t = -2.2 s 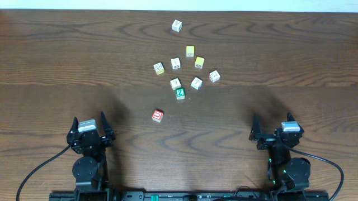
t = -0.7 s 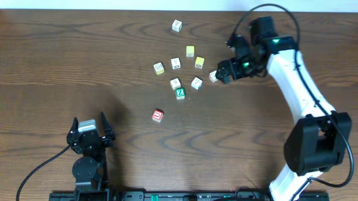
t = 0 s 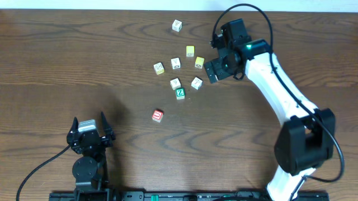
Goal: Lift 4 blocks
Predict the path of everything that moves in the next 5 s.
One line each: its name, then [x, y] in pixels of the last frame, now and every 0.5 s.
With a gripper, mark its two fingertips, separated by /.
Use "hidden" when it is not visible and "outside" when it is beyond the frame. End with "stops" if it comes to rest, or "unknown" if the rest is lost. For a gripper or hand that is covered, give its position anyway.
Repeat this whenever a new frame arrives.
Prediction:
robot's right gripper: [209, 74]/[233, 64] [207, 74]/[225, 66] [208, 74]/[225, 67] [207, 79]/[221, 74] [207, 76]/[222, 70] [208, 70]/[223, 64] [209, 70]/[223, 64] [210, 78]/[222, 73] [213, 77]/[219, 75] [216, 75]/[222, 74] [226, 84]/[232, 83]

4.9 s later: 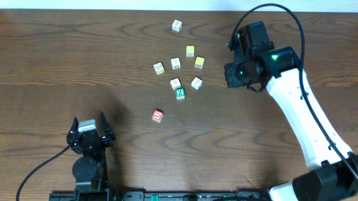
robot's right gripper: [229, 78]/[235, 77] [209, 119]/[214, 118] [209, 126]/[216, 126] [206, 125]/[220, 126] [198, 120]/[221, 116] [190, 92]/[213, 85] [191, 88]/[207, 77] [195, 94]/[208, 82] [193, 90]/[205, 78] [191, 88]/[200, 79] [192, 86]/[199, 78]

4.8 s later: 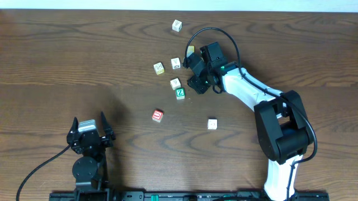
robot's right gripper: [190, 85]/[198, 76] [194, 85]/[200, 79] [197, 84]/[202, 80] [213, 69]/[219, 67] [233, 95]/[239, 94] [226, 121]/[232, 121] [221, 120]/[227, 120] [218, 122]/[224, 122] [218, 122]/[224, 122] [217, 122]/[227, 122] [217, 122]/[227, 122]

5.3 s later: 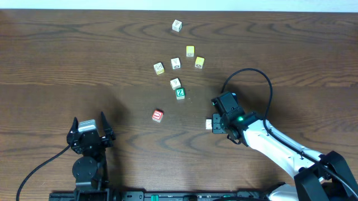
white block with blue markings: hidden hidden hidden hidden [222, 123] hidden hidden hidden [211, 122] stops
robot's right gripper: [217, 122]/[227, 122] [216, 122]/[227, 122] [216, 118]/[230, 118] [226, 111]/[233, 112] [232, 120]/[232, 120] [227, 122]/[227, 122] [224, 122]/[224, 122] [216, 112]/[238, 111] [207, 88]/[227, 84] [175, 99]/[192, 90] [174, 98]/[187, 92]

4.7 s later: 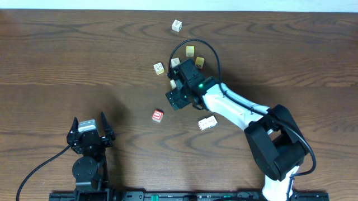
robot's right gripper: [171, 100]/[187, 90] [175, 96]/[187, 91] [177, 95]/[186, 93] [178, 95]/[184, 94] [194, 80]/[200, 78] [225, 93]/[232, 91] [224, 115]/[230, 114] [217, 120]/[223, 119] [216, 124]/[222, 123] stops

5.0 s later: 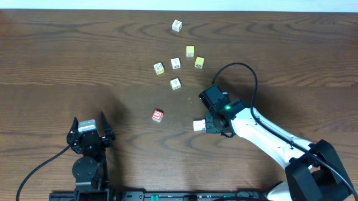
robot's right gripper: [215, 125]/[221, 124] [218, 123]/[224, 123] [216, 124]/[226, 124] [215, 124]/[228, 124] [219, 119]/[230, 119] [217, 114]/[228, 114] [226, 104]/[226, 104] [233, 114]/[233, 114] [230, 115]/[230, 115] [231, 119]/[231, 119] [228, 119]/[228, 119]

